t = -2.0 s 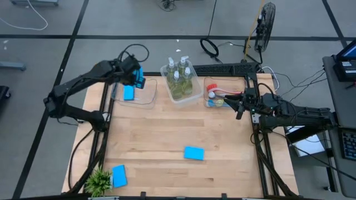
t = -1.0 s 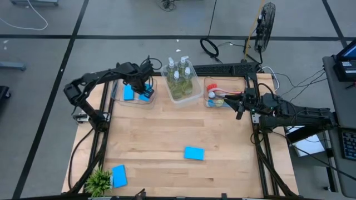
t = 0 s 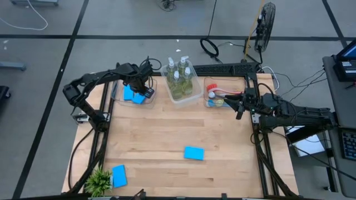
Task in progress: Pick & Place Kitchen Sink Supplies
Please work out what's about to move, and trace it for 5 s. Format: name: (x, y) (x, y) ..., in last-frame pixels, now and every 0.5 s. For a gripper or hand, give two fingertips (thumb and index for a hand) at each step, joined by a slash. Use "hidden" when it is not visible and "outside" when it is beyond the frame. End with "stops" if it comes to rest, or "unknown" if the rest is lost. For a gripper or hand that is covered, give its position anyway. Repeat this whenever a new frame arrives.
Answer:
blue sponge: (119, 176) (119, 176) (119, 176) (119, 176) (119, 176) (119, 176) (119, 176) (122, 176) (141, 161) (147, 146) (147, 146)
robot's left gripper: (140, 93)/(143, 95) (132, 98)/(139, 100) (134, 126)/(143, 127) (133, 153)/(141, 158) (126, 166)/(135, 170) (120, 171)/(129, 174) (118, 175)/(127, 177) (125, 179)/(134, 180) (143, 162)/(150, 164) (144, 142)/(152, 143) (135, 144)/(143, 143)

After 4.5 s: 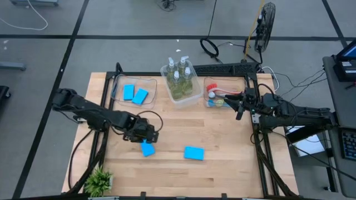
blue sponge: (147, 146) (147, 146) (148, 146) (149, 146) (158, 137) (160, 122) (167, 117) (152, 104) (129, 85) (128, 79) (129, 85)
robot's left gripper: (144, 142)/(152, 143) (135, 144)/(143, 143) (137, 149)/(145, 148) (142, 146)/(143, 146) (155, 139)/(155, 139) (170, 122)/(170, 122) (162, 116)/(162, 116) (153, 114)/(153, 114) (122, 86)/(122, 86) (123, 79)/(123, 79) (124, 87)/(124, 87)

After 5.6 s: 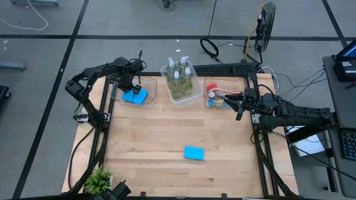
robot's left gripper: (123, 93)/(124, 93) (120, 91)/(125, 93) (127, 84)/(135, 85) (150, 95)/(154, 99) (158, 113)/(160, 116) (161, 121)/(161, 121) (157, 119)/(157, 120) (148, 115)/(149, 115) (138, 109)/(139, 110) (136, 110)/(139, 113) (136, 111)/(138, 115)
robot's right gripper: (223, 99)/(225, 96) (223, 99)/(225, 96) (223, 99)/(225, 96) (223, 99)/(225, 96) (223, 101)/(224, 98) (213, 113)/(213, 108) (210, 129)/(209, 124) (205, 138)/(204, 133) (199, 150)/(198, 143) (195, 153)/(194, 146) (196, 151)/(195, 144)

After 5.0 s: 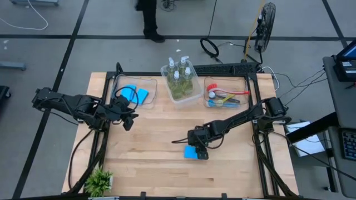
blue sponge: (194, 152) (193, 149) (181, 142) (173, 116) (173, 106) (174, 101) (175, 96) (176, 95) (176, 95) (175, 94) (156, 89)
robot's left gripper: (136, 111)/(138, 115) (135, 112)/(138, 116) (138, 115)/(141, 119) (153, 115)/(155, 119) (167, 114)/(168, 118) (169, 105)/(172, 109) (167, 100)/(171, 104) (170, 97)/(176, 105) (173, 92)/(179, 99) (176, 96)/(176, 96) (153, 89)/(154, 89)
robot's right gripper: (196, 151)/(195, 144) (195, 148)/(195, 146) (186, 142)/(186, 142) (176, 113)/(176, 113) (177, 102)/(177, 102) (178, 98)/(178, 98) (180, 95)/(180, 95) (181, 93)/(181, 93) (181, 94)/(181, 94) (181, 94)/(181, 94) (186, 104)/(188, 101)

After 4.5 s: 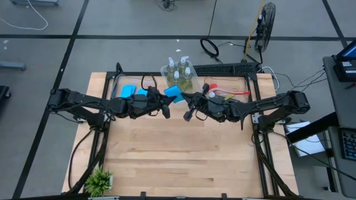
blue sponge: (175, 94) (156, 89) (141, 86) (142, 90) (144, 93) (144, 96) stops
robot's left gripper: (176, 96)/(176, 96) (153, 89)/(154, 89) (140, 87)/(140, 87) (142, 95)/(143, 95) (142, 97)/(143, 98) (139, 96)/(145, 97) (140, 87)/(147, 89) (146, 89)/(149, 95) (143, 100)/(143, 111) (133, 105)/(132, 115) (127, 107)/(125, 117)
robot's right gripper: (181, 94)/(181, 94) (186, 104)/(188, 101) (188, 106)/(190, 102) (188, 106)/(190, 102) (188, 107)/(190, 103) (188, 107)/(190, 103) (190, 107)/(192, 103) (209, 101)/(211, 97) (229, 100)/(231, 96) (235, 105)/(236, 101) (236, 105)/(237, 102)

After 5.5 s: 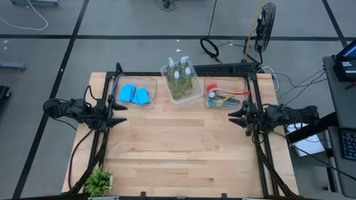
human hand: outside outside outside outside outside outside outside (354, 170)/(335, 167) (351, 165)/(332, 164) (348, 162)/(329, 163) (348, 162)/(329, 163)
robot's left gripper: (129, 109)/(127, 119) (132, 113)/(131, 123) (134, 115)/(132, 124) stops
robot's right gripper: (229, 118)/(229, 115) (226, 123)/(225, 119) stops

